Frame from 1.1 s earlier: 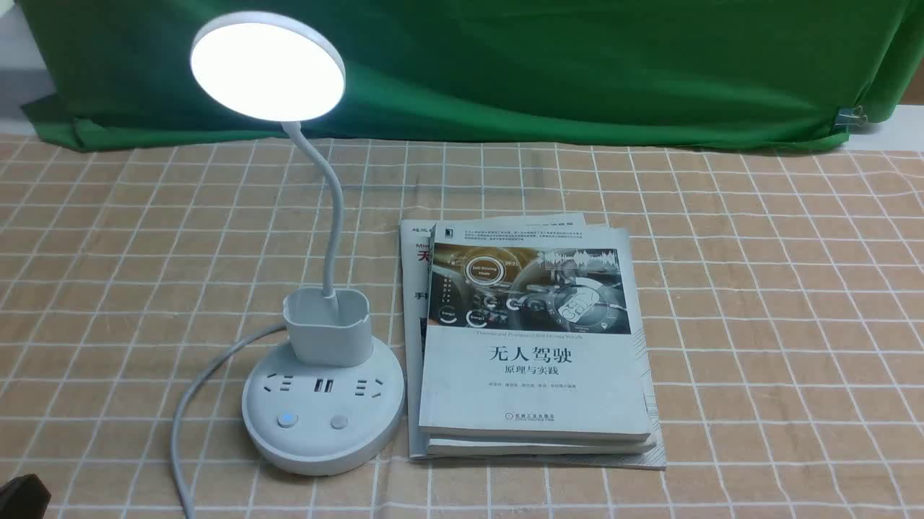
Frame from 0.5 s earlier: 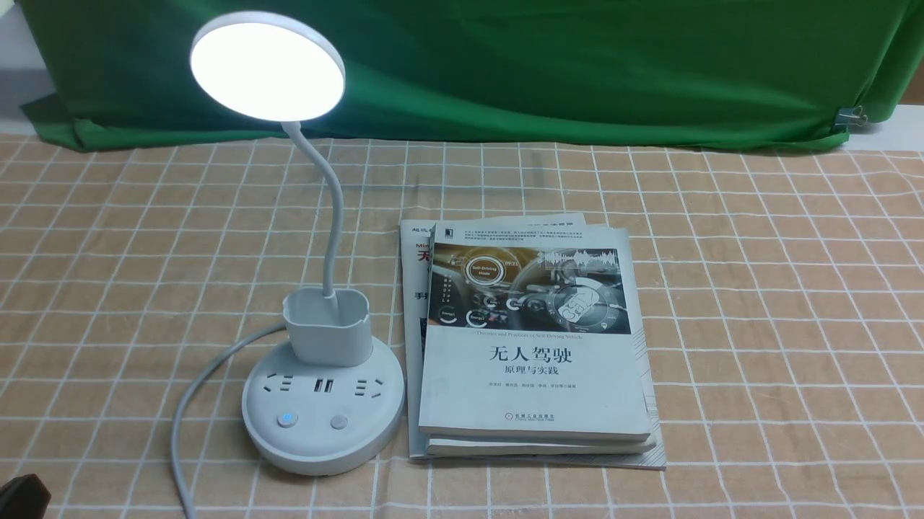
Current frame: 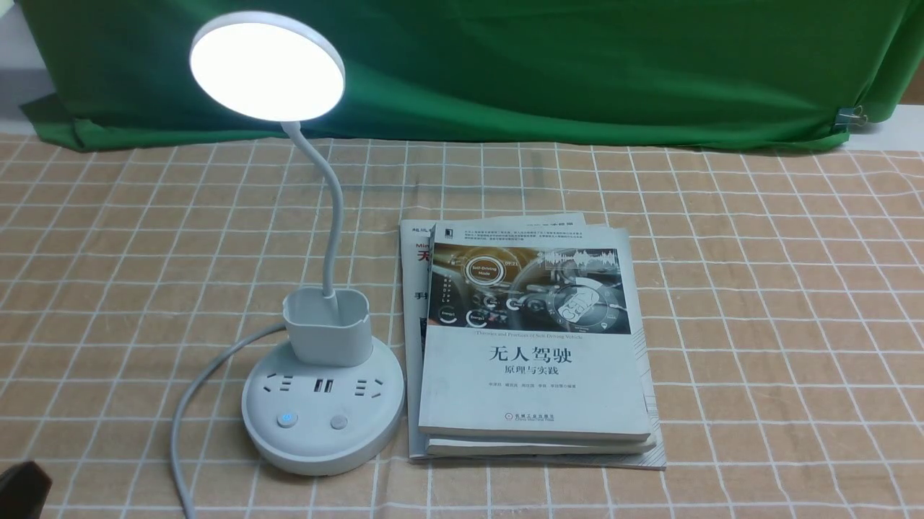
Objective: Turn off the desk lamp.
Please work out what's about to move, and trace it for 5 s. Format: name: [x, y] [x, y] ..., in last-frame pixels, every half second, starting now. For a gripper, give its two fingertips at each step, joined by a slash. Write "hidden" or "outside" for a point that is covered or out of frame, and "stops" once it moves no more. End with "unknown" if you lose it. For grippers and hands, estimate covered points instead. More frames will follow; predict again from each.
robot's left gripper: [13, 484]/[13, 484] outside [87, 464]/[87, 464] [243, 464]/[243, 464] [332, 424]/[332, 424] [346, 412]/[346, 412] [347, 431]/[347, 431] [347, 398]/[347, 398] [347, 427]/[347, 427] [341, 384]/[341, 384] [274, 357]/[274, 357]

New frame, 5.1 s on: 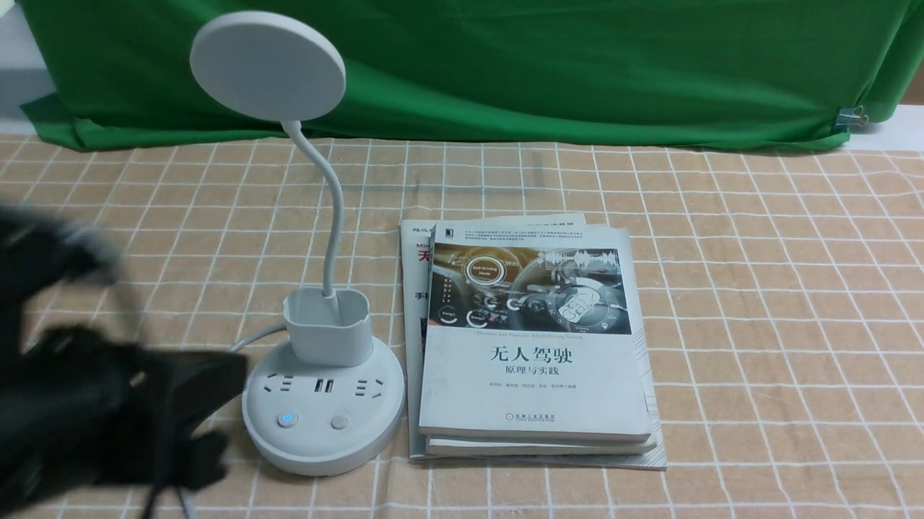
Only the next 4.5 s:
robot's left gripper: [234, 374]/[234, 374] [178, 420]/[178, 420] [178, 427]/[178, 427] [17, 469]/[17, 469] [29, 500]/[29, 500] stops

